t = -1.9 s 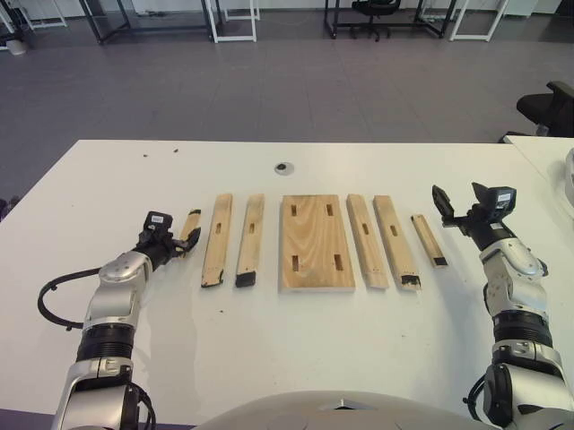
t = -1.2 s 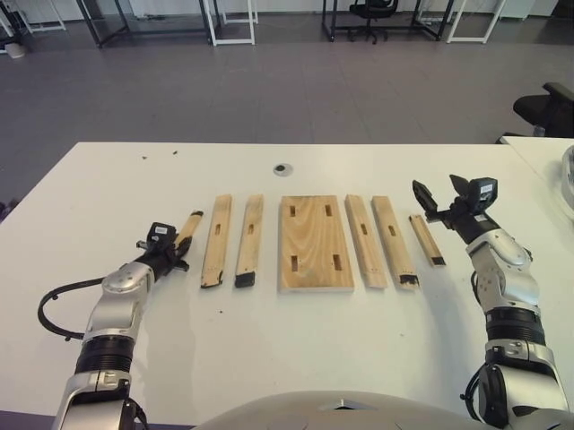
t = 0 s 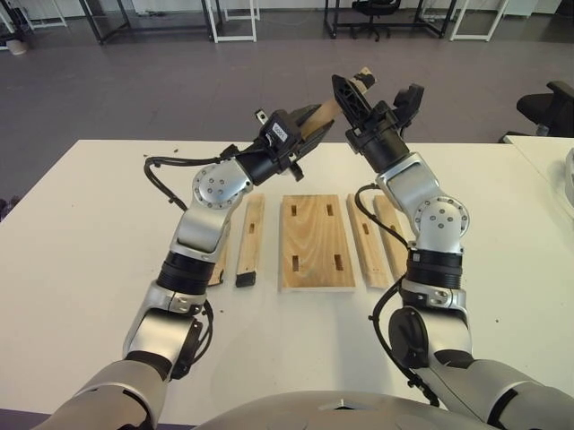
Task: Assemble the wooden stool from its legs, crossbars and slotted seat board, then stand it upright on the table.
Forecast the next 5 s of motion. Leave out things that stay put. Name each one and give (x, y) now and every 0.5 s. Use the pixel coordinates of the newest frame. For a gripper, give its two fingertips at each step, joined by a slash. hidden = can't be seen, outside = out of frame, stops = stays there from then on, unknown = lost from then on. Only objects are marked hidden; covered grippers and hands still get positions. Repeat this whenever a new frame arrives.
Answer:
short wooden crossbar: (335, 105) (395, 187) (393, 211) (390, 207) (386, 205) (383, 205) (381, 205) (379, 206) (393, 185) (339, 152) (338, 160)
slotted wooden leg: (367, 241) (367, 241) (368, 241) (371, 239) (373, 237) (375, 236) (373, 237) (371, 237) (386, 208) (320, 168) (318, 176)
slotted wooden leg: (396, 242) (396, 242) (394, 239) (394, 239) (396, 241) (398, 242) (400, 241) (403, 240) (410, 241) stops
left gripper: (322, 105)/(335, 120) (284, 125)/(309, 150) (229, 134)/(257, 143) (228, 139)/(256, 148) (226, 142)/(254, 151) (226, 142)/(254, 150) (225, 144)/(254, 152) (227, 150)/(255, 157) (239, 162)/(266, 161) (307, 141)/(318, 133) (292, 146)/(303, 136)
right gripper: (333, 75)/(345, 82) (398, 167)/(412, 173) (397, 191)/(410, 196) (390, 191)/(403, 196) (378, 206)/(393, 207) (368, 225)/(394, 219) (359, 239)/(392, 228) (361, 250)/(390, 240) (384, 227)/(407, 219) (332, 198)/(351, 178) (328, 206)/(348, 186)

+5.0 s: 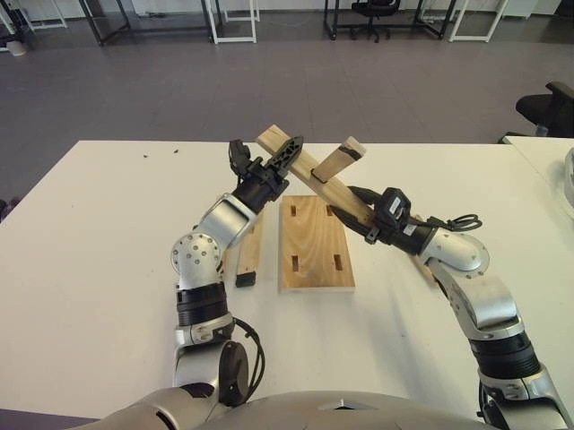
slotted wooden seat board: (316, 243) (316, 243) (312, 243) (309, 244) (303, 241) (300, 239) (297, 238) (297, 241) (300, 242) (302, 239) (303, 236)
short wooden crossbar: (338, 160) (343, 180) (301, 199) (259, 219) (277, 219) (281, 215) (278, 210) (283, 219) (295, 227) (297, 224) (294, 220)
slotted wooden leg: (318, 176) (317, 198) (273, 217) (229, 236) (237, 220) (239, 211) (237, 207) (243, 208) (255, 207) stops
left gripper: (292, 146)/(303, 136) (291, 169)/(300, 161) (245, 191)/(255, 181) (199, 212)/(209, 202) (215, 194)/(230, 186) (219, 184)/(237, 178) (215, 179)/(234, 176) (229, 181)/(246, 180) (248, 181)/(264, 181) (251, 170)/(272, 168) (246, 152)/(276, 150)
right gripper: (328, 206)/(348, 186) (326, 217)/(343, 193) (335, 244)/(351, 219) (343, 271)/(359, 245) (334, 278)/(348, 250) (331, 275)/(346, 248) (332, 267)/(348, 241) (332, 263)/(348, 238) (330, 261)/(347, 236) (329, 257)/(346, 233) (330, 252)/(347, 228)

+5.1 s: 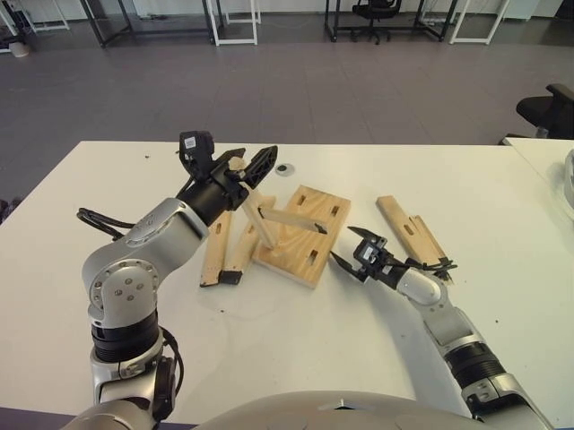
slotted wooden seat board: (303, 236) (325, 245) (327, 245) (327, 245) (327, 245) (327, 245) (327, 245) (327, 246) (330, 246) (343, 243) (348, 238)
short wooden crossbar: (293, 219) (337, 239) (342, 240) (342, 240) (342, 240) (342, 240) (342, 240) (342, 240) (346, 240) (367, 234) (377, 229)
slotted wooden leg: (255, 204) (288, 233) (291, 235) (291, 235) (291, 235) (291, 235) (291, 235) (291, 235) (296, 235) (319, 232) (333, 229)
slotted wooden leg: (248, 240) (248, 240) (248, 240) (248, 240) (293, 115) (331, 91) (352, 104) (399, 163) (420, 241) (432, 228) (427, 219)
left gripper: (245, 149)/(276, 146) (284, 170)/(310, 168) (214, 91)/(256, 85) (232, 211)/(260, 217) (270, 131)/(293, 143) (300, 105)/(320, 126) (303, 106)/(323, 131) (279, 138)/(303, 165) (250, 224)/(275, 247) (273, 217)/(300, 240) (296, 214)/(323, 237)
right gripper: (330, 251)/(347, 227) (419, 175)/(453, 161) (416, 179)/(449, 167) (413, 190)/(446, 179) (392, 90)/(409, 94) (364, 32)/(378, 40) (370, 47)/(384, 56) (428, 119)/(441, 127) (449, 203)/(461, 212) (452, 188)/(465, 195) (423, 188)/(448, 191)

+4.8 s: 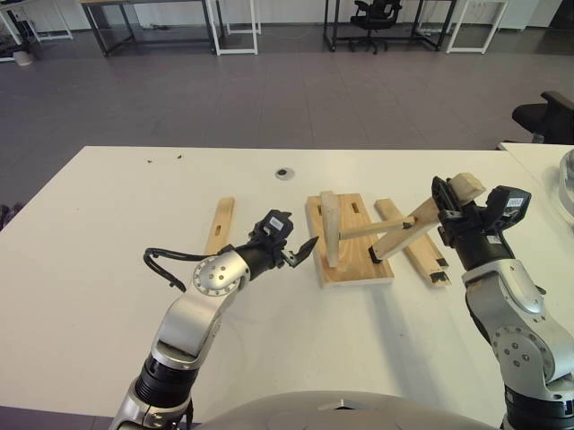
slotted wooden seat board: (347, 239) (350, 237) (348, 228) (345, 229) (341, 233) (335, 241) (321, 269) (317, 282) (320, 286) (313, 272) (316, 259)
short wooden crossbar: (377, 228) (378, 231) (371, 219) (364, 220) (357, 224) (341, 229) (286, 238) (267, 242) (271, 243) (296, 209) (312, 184)
slotted wooden leg: (331, 228) (337, 229) (330, 216) (322, 215) (314, 216) (300, 217) (267, 214) (260, 212) (270, 210) (319, 192) (350, 176)
slotted wooden leg: (427, 219) (426, 219) (419, 208) (413, 210) (408, 214) (387, 226) (307, 268) (270, 284) (262, 283) (268, 221) (275, 180)
left gripper: (291, 213)/(318, 236) (302, 215)/(329, 238) (296, 207)/(325, 226) (306, 174)/(337, 195) (319, 136)/(353, 160) (315, 117)/(349, 145) (237, 176)/(262, 209) (219, 226)/(238, 260) (240, 271)/(256, 303) (256, 238)/(273, 264) (256, 192)/(277, 213)
right gripper: (435, 176)/(452, 180) (406, 205)/(442, 208) (375, 208)/(418, 212) (378, 189)/(420, 187) (389, 165)/(428, 154) (383, 157)/(418, 136) (305, 213)/(333, 183) (291, 236)/(312, 202) (319, 238)/(335, 202) (336, 235)/(356, 205) (348, 206)/(379, 187)

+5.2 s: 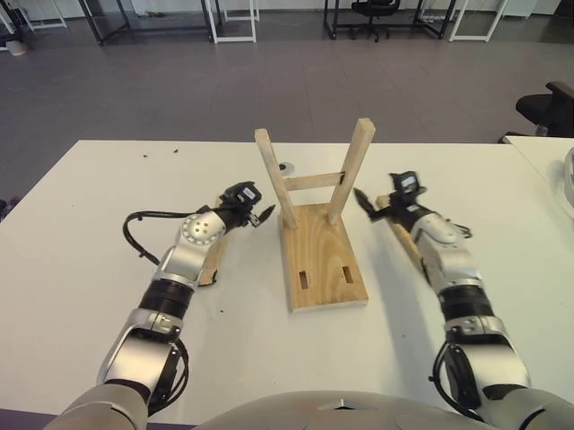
short wooden crossbar: hidden (426, 239) (425, 239) (430, 237) (434, 205) (343, 113) (293, 90) (256, 132) (209, 187) (190, 210) (188, 215)
slotted wooden leg: (214, 240) (214, 240) (214, 240) (214, 240) (214, 240) (214, 240) (214, 240) (214, 240) (214, 240) (213, 241) (201, 248)
slotted wooden leg: (413, 241) (411, 240) (401, 242) stops
left gripper: (253, 183)/(274, 205) (245, 207)/(272, 221) (250, 209)/(277, 223) (263, 193)/(290, 205) (284, 134)/(310, 133) (293, 66)/(309, 59) (281, 54)/(293, 45) (243, 104)/(254, 95) (194, 170)/(204, 162) (176, 197)/(185, 189) (174, 201)/(187, 195)
right gripper: (353, 187)/(390, 174) (424, 236)/(461, 228) (414, 245)/(445, 236) (422, 242)/(443, 237) (431, 214)/(448, 209) (345, 136)/(364, 119) (305, 121)/(328, 94) (325, 155)/(351, 127) (367, 191)/(391, 173) (384, 206)/(407, 191) (386, 205)/(409, 190)

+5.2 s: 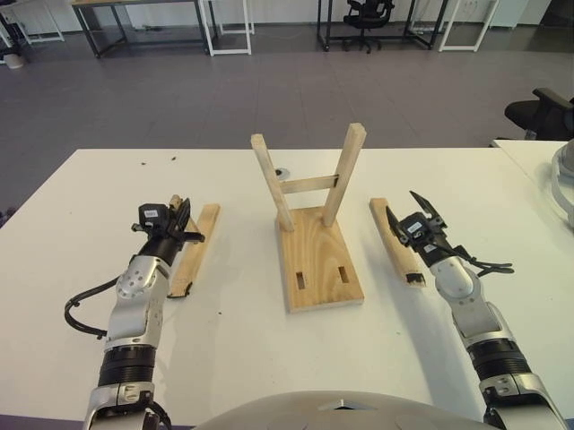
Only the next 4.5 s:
slotted wooden seat board: (322, 257) (322, 257) (322, 257) (322, 257) (322, 257) (322, 257) (317, 257) (314, 257) (321, 257) (332, 251)
short wooden crossbar: (187, 218) (167, 156) (148, 94) (128, 32) (245, 44) (337, 151) (391, 214) (408, 213) (380, 228) (359, 229)
slotted wooden leg: (195, 251) (193, 184) (191, 118) (189, 51) (296, 66) (374, 165) (422, 225) (438, 228) (413, 240) (407, 222)
left gripper: (172, 203)/(188, 198) (169, 167)/(190, 166) (166, 131)/(191, 133) (162, 95)/(193, 101) (253, 99)/(279, 117) (289, 157)/(315, 182) (264, 209)/(293, 231) (241, 235)/(273, 253) (260, 255)/(289, 274) (281, 235)/(310, 254)
right gripper: (387, 205)/(410, 190) (390, 149)/(413, 141) (394, 93)/(415, 92) (398, 37)/(418, 43) (365, 17)/(383, 26) (389, 120)/(403, 129) (441, 192)/(454, 201) (460, 196)/(472, 206) (427, 207)/(440, 216) (405, 191)/(425, 197)

